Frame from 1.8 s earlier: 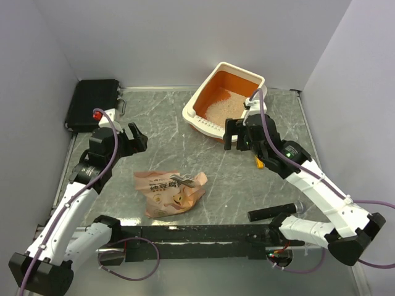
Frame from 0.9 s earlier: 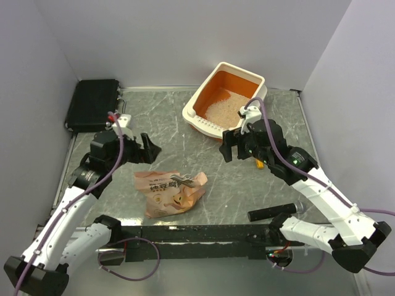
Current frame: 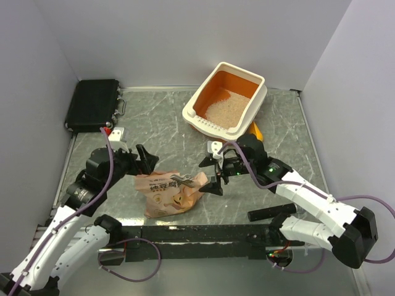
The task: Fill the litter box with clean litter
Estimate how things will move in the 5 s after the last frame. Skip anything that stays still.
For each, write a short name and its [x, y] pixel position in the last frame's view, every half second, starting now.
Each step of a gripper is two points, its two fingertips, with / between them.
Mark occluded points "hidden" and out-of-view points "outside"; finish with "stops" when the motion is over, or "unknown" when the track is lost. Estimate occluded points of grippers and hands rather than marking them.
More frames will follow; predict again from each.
grey bag clip: [183, 181] [183, 181] [183, 181] [182, 180] [209, 163] [254, 143] [276, 164] [277, 169] [274, 167] stops
robot's right gripper: [198, 190]/[199, 167] [190, 191]/[187, 168] [185, 187]/[182, 168] [185, 178]/[185, 178] [201, 159]/[201, 158] [259, 145]/[260, 145] [288, 162]/[289, 163] [280, 164]/[282, 166] [271, 157]/[280, 165] [256, 143]/[268, 149] [238, 144]/[251, 145]

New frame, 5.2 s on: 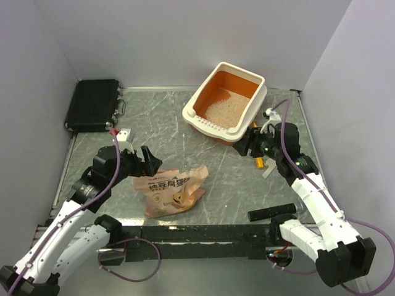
peach cat litter bag: [172, 191] [172, 191] [172, 191] [172, 192] [172, 190] [172, 186] [174, 186] [175, 187] [176, 185] [178, 175] [180, 166]
robot's left gripper: [141, 159]/[161, 161] [140, 163]/[160, 161] [128, 171]/[147, 160] [145, 187]/[161, 175] [157, 171]/[157, 171] [159, 161]/[159, 161] [167, 164]/[167, 164] [167, 167]/[167, 167] [162, 160]/[165, 164] [126, 145]/[142, 147] [124, 148]/[141, 148]
robot's right gripper: [233, 145]/[246, 145] [213, 156]/[225, 153] [206, 159]/[218, 157] [207, 161]/[219, 159] [210, 171]/[221, 168] [209, 164]/[219, 157] [203, 156]/[204, 135] [184, 173]/[177, 153] [172, 173]/[172, 173] [179, 150]/[179, 150] [179, 145]/[179, 145]

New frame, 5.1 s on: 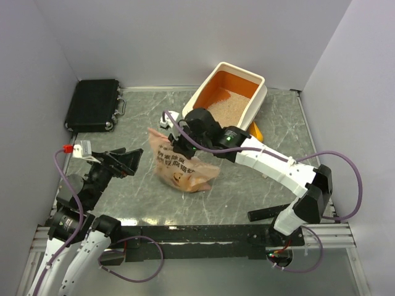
peach cat litter bag: [181, 164] [175, 173] [174, 179] [174, 171] [175, 171] [175, 171] [175, 171] [174, 172] [173, 173] [173, 175] [173, 170]
robot's left gripper: [125, 148]/[141, 149] [127, 150]/[143, 151] [127, 150]/[143, 151] [128, 150]/[144, 151] [128, 151]/[144, 152] [130, 152]/[146, 153] [131, 152]/[147, 154] [131, 152]/[147, 154] [132, 152]/[148, 154] stops
robot's right gripper: [173, 150]/[173, 150] [165, 165]/[165, 165] [163, 176]/[163, 174] [190, 141]/[195, 134] [197, 145]/[197, 145] [191, 155]/[191, 155] [187, 161]/[187, 161] [186, 171]/[186, 171] [185, 181]/[184, 164] [185, 187]/[185, 169] [198, 161]/[209, 141]

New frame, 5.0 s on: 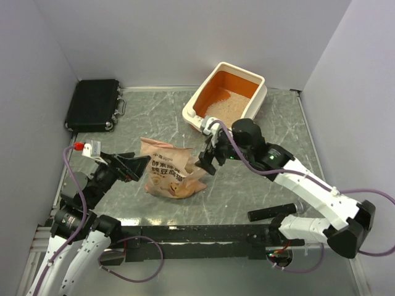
yellow plastic scoop: hidden [257, 143] [257, 143] [257, 143] [261, 144] [233, 129] [200, 164] [187, 196] [184, 198] [182, 200] [183, 191]
robot's left gripper: [134, 153]/[149, 156] [138, 155]/[152, 159] [139, 156]/[153, 161] [139, 156]/[153, 161] [139, 156]/[153, 162] [145, 156]/[159, 163] [145, 158]/[156, 180] [154, 171]/[159, 195] [159, 177]/[160, 198] [160, 180]/[160, 191] [160, 181]/[160, 181]
robot's right gripper: [196, 163]/[206, 143] [248, 150]/[269, 150] [251, 153]/[269, 157] [250, 153]/[266, 156] [256, 155]/[260, 156] [237, 139]/[242, 137] [206, 195]/[207, 191] [205, 215]/[205, 210] [203, 215]/[203, 209] [199, 216]/[199, 211] [196, 214]/[200, 190]

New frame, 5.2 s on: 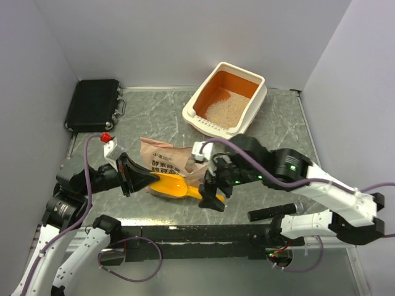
yellow plastic scoop: [183, 188] [181, 173] [178, 168] [178, 168] [179, 166] [179, 168] [182, 167] [204, 160] [225, 164] [226, 182] [227, 188]
robot's left gripper: [159, 176]/[159, 176] [153, 166]/[153, 166] [152, 164]/[152, 164] [152, 162]/[152, 163] [152, 159]/[153, 159] [150, 162]/[151, 162] [151, 162]/[153, 164] [139, 145]/[155, 153] [146, 121]/[165, 132] [171, 140]/[181, 156] [166, 147]/[175, 160]
robot's right gripper: [199, 205]/[205, 180] [207, 183]/[219, 161] [202, 167]/[205, 151] [203, 172]/[202, 158] [200, 172]/[201, 162] [200, 173]/[200, 166] [201, 175]/[200, 170] [223, 162]/[225, 158] [235, 170]/[239, 166] [239, 189]/[242, 184] [239, 194]/[242, 189]

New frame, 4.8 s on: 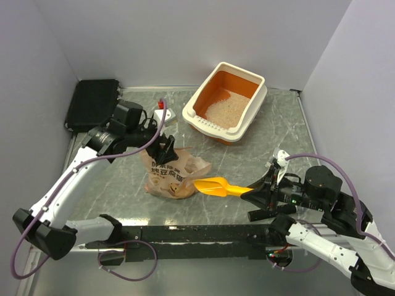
peach cat litter bag: [174, 171] [174, 174] [178, 184] [179, 184] [178, 184] [177, 184] [176, 186] [175, 186] [175, 187] [172, 189] [171, 190]
yellow plastic scoop: [226, 189] [229, 186] [225, 164] [218, 167] [212, 170] [212, 178] [207, 176] [199, 174] [191, 175] [188, 182] [186, 188]
robot's left gripper: [168, 142]/[178, 158] [170, 157]/[170, 157] [173, 169]/[173, 170] [170, 173]/[171, 173] [168, 175]/[168, 175] [169, 176]/[169, 177] [170, 181]/[170, 181] [168, 178]/[168, 178] [164, 181]/[165, 181] [165, 186]/[166, 186] [168, 190]/[169, 191]
robot's right gripper: [239, 194]/[242, 189] [239, 191]/[242, 186] [234, 169]/[238, 164] [227, 168]/[231, 165] [220, 171]/[223, 167] [223, 179]/[226, 175] [215, 175]/[218, 172] [202, 172]/[206, 170] [191, 174]/[196, 172] [193, 182]/[197, 182] [198, 190]/[200, 191]

